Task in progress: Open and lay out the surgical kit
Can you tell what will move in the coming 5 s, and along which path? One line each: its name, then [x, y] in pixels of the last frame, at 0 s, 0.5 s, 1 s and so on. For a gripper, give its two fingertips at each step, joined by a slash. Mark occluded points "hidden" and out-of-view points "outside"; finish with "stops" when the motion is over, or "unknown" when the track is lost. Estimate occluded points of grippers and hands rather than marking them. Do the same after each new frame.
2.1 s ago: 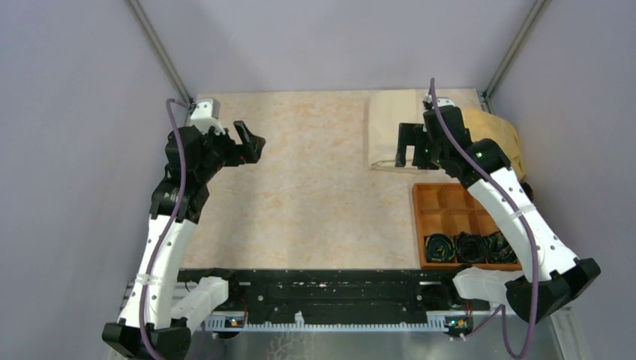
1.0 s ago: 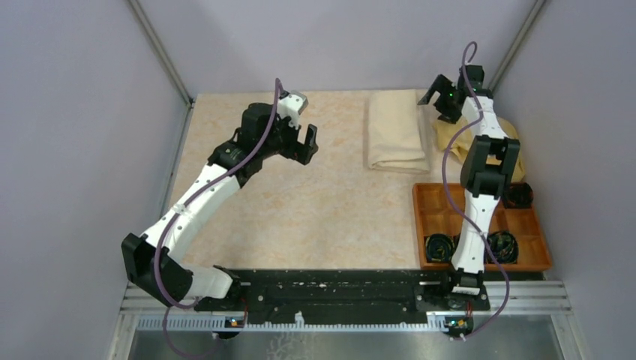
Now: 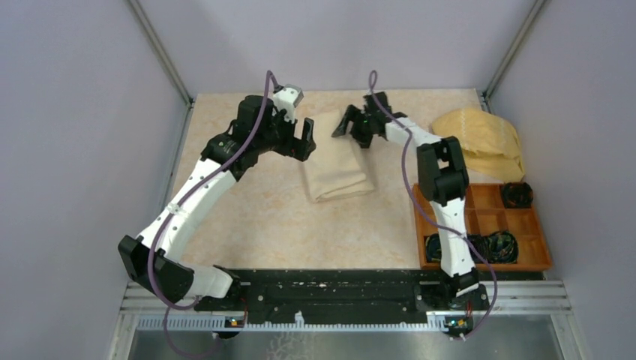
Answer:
cream cloth wrap: [333, 156] [297, 180] [284, 186] [282, 180] [283, 170] [288, 155] [288, 155] [288, 155] [288, 155] [288, 154] [283, 149]
robot's left gripper: [288, 135]/[314, 145] [253, 172]/[279, 165] [241, 205]/[262, 190] [257, 192]/[271, 183] [263, 163]/[274, 157] [267, 153]/[278, 144] [247, 156]/[268, 148] [292, 165]/[315, 174] [297, 178]/[312, 189] [292, 178]/[306, 188] [294, 166]/[307, 174]
robot's right gripper: [332, 137]/[348, 146] [319, 158]/[338, 168] [318, 182]/[334, 191] [301, 173]/[315, 179] [295, 160]/[307, 167] [304, 137]/[316, 147] [334, 151]/[352, 158] [359, 189]/[380, 191] [377, 184]/[399, 186] stops

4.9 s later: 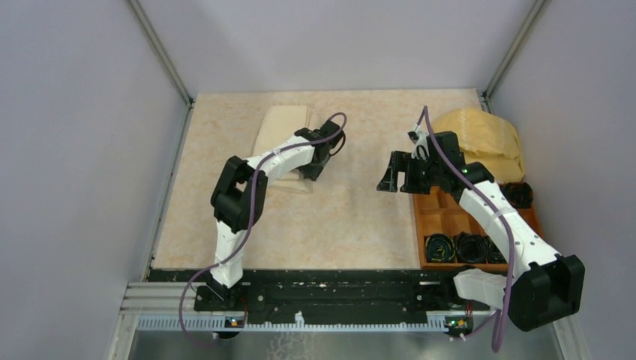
cream cloth wrap: [283, 149] [285, 147] [287, 144] [278, 144] [262, 145] [262, 147] [266, 147] [277, 147] [287, 147] [294, 147] [294, 147]
robot's left gripper: [292, 168]/[305, 176] [300, 154]/[317, 165] [301, 160]/[307, 164] [263, 140]/[263, 140] [195, 162]/[222, 154] [256, 182]/[271, 168] [266, 181]/[274, 170] [286, 157]/[287, 157] [372, 146]/[380, 145] [321, 158]/[342, 156] [230, 166]/[249, 151]
robot's right gripper: [379, 187]/[400, 189] [378, 187]/[400, 189] [377, 188]/[399, 190] [378, 188]/[399, 190] [379, 188]/[400, 189] [379, 187]/[401, 189] [380, 187]/[401, 188] [381, 186]/[402, 188] [396, 177]/[421, 180] [390, 180]/[416, 182] [364, 162]/[386, 167]

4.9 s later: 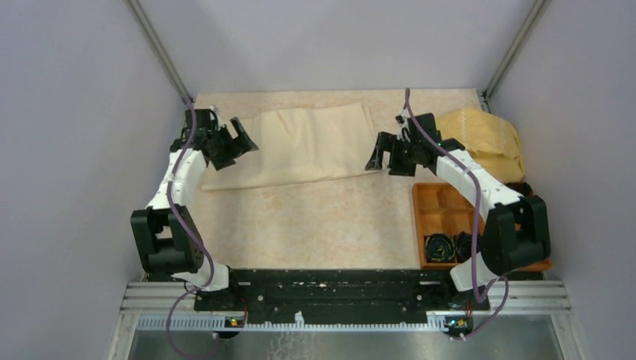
cream cloth wrap: [294, 147] [294, 147] [294, 147] [294, 147] [294, 147] [294, 147] [294, 147] [294, 148] [294, 151] [295, 157] [295, 162]
robot's left gripper: [236, 161]/[256, 148] [231, 186]/[245, 170] [219, 179]/[225, 171] [216, 173]/[229, 161] [230, 172]/[248, 161] [231, 176]/[250, 165] [233, 178]/[252, 167] [232, 173]/[251, 162] [240, 169]/[256, 154] [240, 169]/[256, 153] [250, 177]/[266, 158]
robot's right gripper: [367, 168]/[389, 172] [372, 160]/[387, 167] [363, 165]/[372, 169] [364, 121]/[378, 128] [357, 111]/[366, 116] [354, 109]/[361, 114] [351, 106]/[352, 107] [341, 114]/[341, 114] [333, 162]/[333, 162] [338, 198]/[338, 198] [352, 226]/[353, 226]

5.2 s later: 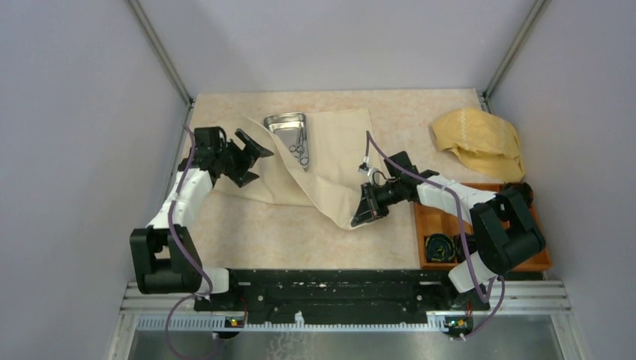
cream cloth wrap: [295, 163] [295, 163] [295, 163] [295, 174] [294, 191] [293, 199] [293, 199] [293, 198] [290, 191] [286, 181] [286, 181]
steel tray with surgical instruments: [285, 142] [285, 142] [285, 142] [285, 143] [286, 145] [286, 145] [286, 145] [286, 144] [285, 138] [283, 129] [283, 129]
robot's left gripper: [259, 174]/[272, 153] [261, 146]/[272, 127] [269, 125]/[269, 125] [227, 179]/[227, 179] [218, 233]/[235, 210] [223, 199]/[247, 182] [234, 167]/[252, 150] [227, 170]/[246, 155] [224, 156]/[241, 141] [223, 148]/[242, 134] [228, 153]/[248, 140]
robot's right gripper: [352, 224]/[352, 224] [353, 223]/[353, 223] [354, 223]/[355, 223] [366, 234]/[366, 234] [370, 228]/[385, 228] [353, 185]/[373, 186] [343, 162]/[363, 166] [345, 159]/[367, 160] [344, 148]/[365, 148] [342, 146]/[363, 145] [342, 163]/[364, 160]

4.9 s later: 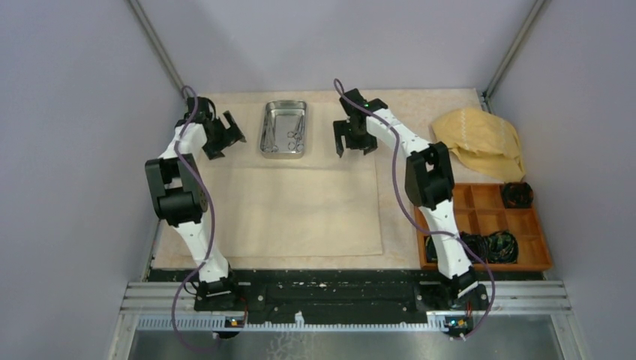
robot's left gripper: [226, 154]/[245, 141] [246, 196]/[265, 183] [242, 218]/[261, 202] [233, 200]/[254, 186] [226, 219]/[247, 204] [223, 211]/[244, 194] [241, 167]/[258, 155] [250, 144]/[269, 139] [259, 144]/[272, 141] [264, 141]/[267, 141] [264, 140]/[264, 140]
robot's right gripper: [341, 157]/[363, 155] [332, 194]/[351, 191] [348, 221]/[367, 217] [327, 204]/[348, 193] [337, 223]/[357, 209] [339, 217]/[363, 203] [334, 194]/[359, 183] [355, 185]/[383, 178] [368, 179]/[396, 175] [372, 178]/[400, 176] [374, 177]/[402, 175]

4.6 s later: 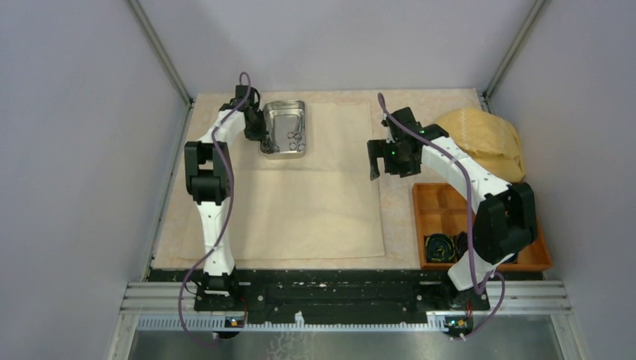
steel tray with surgical instruments: [283, 129] [282, 129] [272, 134] [250, 167] [234, 195] [232, 200] stops
robot's left gripper: [265, 140]/[266, 140] [264, 139]/[264, 139] [255, 137]/[255, 137] [220, 188]/[220, 187] [221, 219]/[221, 218] [212, 232]/[224, 216] [205, 203]/[219, 189] [211, 202]/[221, 194] [219, 211]/[224, 205] [211, 215]/[217, 207] [214, 210]/[215, 209]
robot's right gripper: [373, 178]/[401, 175] [374, 177]/[402, 175] [374, 181]/[402, 179] [372, 192]/[398, 190] [370, 193]/[395, 191] stops

